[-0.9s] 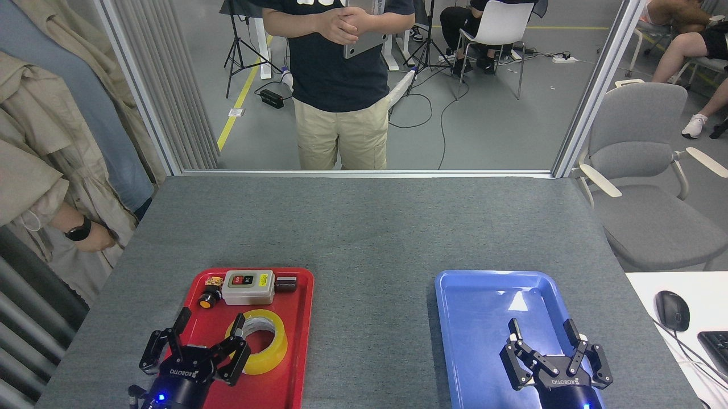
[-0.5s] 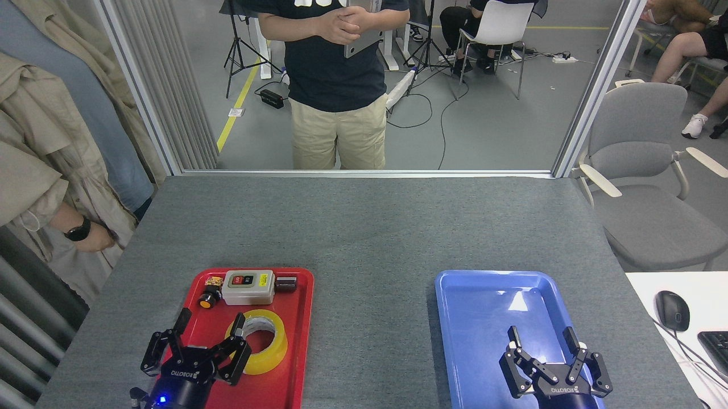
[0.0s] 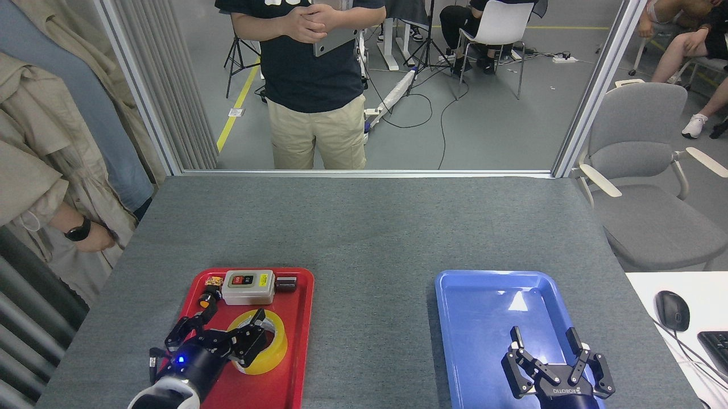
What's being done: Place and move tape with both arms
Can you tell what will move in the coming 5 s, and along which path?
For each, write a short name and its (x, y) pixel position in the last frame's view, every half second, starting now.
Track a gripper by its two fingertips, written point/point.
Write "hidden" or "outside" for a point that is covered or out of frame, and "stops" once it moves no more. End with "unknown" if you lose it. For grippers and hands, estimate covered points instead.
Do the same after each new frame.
yellow tape roll: (256, 342) (256, 342) (256, 342) (261, 342) (291, 321) (358, 299) (391, 317) (403, 328) (408, 338) (414, 348) (469, 323)
robot's left gripper: (216, 303)/(260, 309) (224, 308)/(265, 321) (222, 323)/(260, 335) (237, 331)/(245, 333) (273, 304)/(273, 304) (351, 293)/(351, 293) (387, 312)/(387, 312) (397, 323)/(397, 323) (402, 330)/(404, 331) (375, 315)/(382, 315) (227, 248)/(257, 246)
robot's right gripper: (566, 328)/(515, 328) (566, 329)/(515, 329) (570, 333)/(518, 332) (563, 334)/(512, 335) (555, 333)/(505, 336) (502, 332)/(461, 359) (428, 337)/(398, 383) (394, 335)/(366, 376) (375, 356)/(371, 363) (376, 364)/(376, 364) (431, 330)/(431, 330)

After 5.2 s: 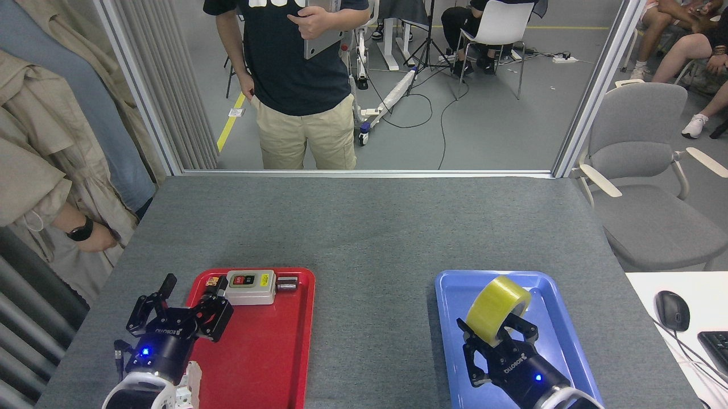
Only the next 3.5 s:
yellow tape roll: (497, 310) (515, 329) (529, 353) (531, 355) (516, 354) stops
robot's left gripper: (174, 274)/(221, 275) (174, 306)/(217, 302) (180, 306)/(222, 300) (189, 301)/(230, 295) (190, 297)/(231, 291) (189, 294)/(230, 288) (189, 290)/(230, 284) (190, 279)/(237, 283)
robot's right gripper: (464, 317)/(464, 317) (485, 343)/(485, 343) (499, 357)/(499, 357) (529, 356)/(489, 362) (527, 315)/(484, 319) (546, 281)/(499, 286) (554, 297)/(504, 299) (554, 303)/(504, 302)

